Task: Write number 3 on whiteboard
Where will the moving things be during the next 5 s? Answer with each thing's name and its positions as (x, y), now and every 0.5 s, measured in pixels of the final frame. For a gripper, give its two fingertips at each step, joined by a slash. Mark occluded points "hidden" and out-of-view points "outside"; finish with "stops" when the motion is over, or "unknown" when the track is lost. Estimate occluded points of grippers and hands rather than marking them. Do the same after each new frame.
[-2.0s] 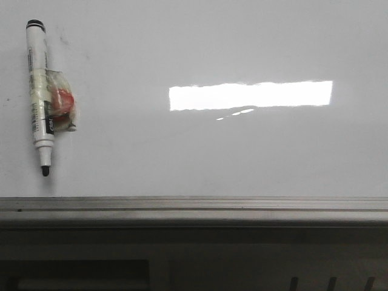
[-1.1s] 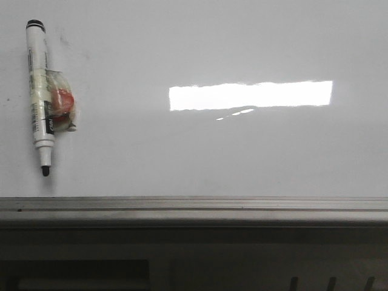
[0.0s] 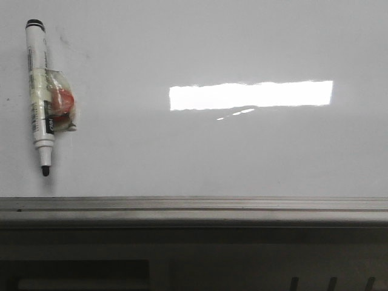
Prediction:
white marker with taped red magnet: (42, 97) (42, 97) (42, 97) (42, 97) (42, 97) (44, 97) (49, 96) (69, 95) (126, 73) (145, 92) (146, 86)
left gripper: outside outside outside outside (4, 72)/(0, 68) (52, 109)/(37, 111) (59, 129)/(48, 128) (74, 140)/(65, 133) (118, 133)/(108, 113) (118, 155)/(114, 127) (113, 136)/(103, 104)
right gripper: outside outside outside outside outside outside outside outside outside (224, 80)/(243, 75) (145, 65)/(171, 61)

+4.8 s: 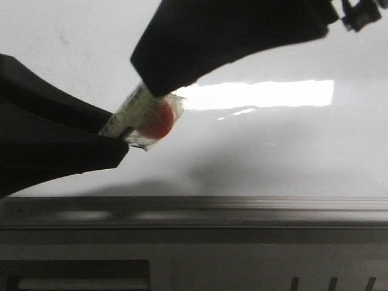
white marker with taped red magnet: (147, 95) (146, 73) (145, 52) (144, 20) (148, 10) (161, 33) (145, 44) (130, 56) (107, 53) (93, 48) (66, 55)
left gripper: (122, 155)/(118, 126) (99, 108)/(81, 72) (76, 61)/(44, 17) outside outside outside outside outside outside (102, 118)/(80, 94) (83, 107)/(68, 100)
right gripper: (144, 78)/(170, 73) (146, 47)/(172, 43) (149, 16)/(175, 13) outside outside (165, 2)/(187, 4) (143, 13)/(170, 15) (122, 24)/(153, 27) (105, 13)/(135, 14) (95, 3)/(125, 4) outside

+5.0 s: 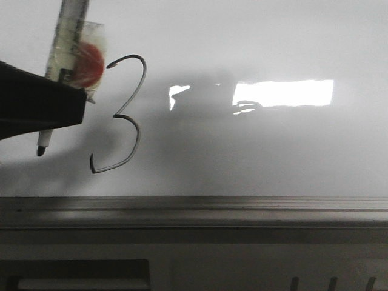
white marker with taped red magnet: (66, 55) (27, 96) (25, 95) stops
left gripper: (83, 107)/(68, 100) (49, 133)/(35, 136) outside outside outside outside outside outside outside outside outside

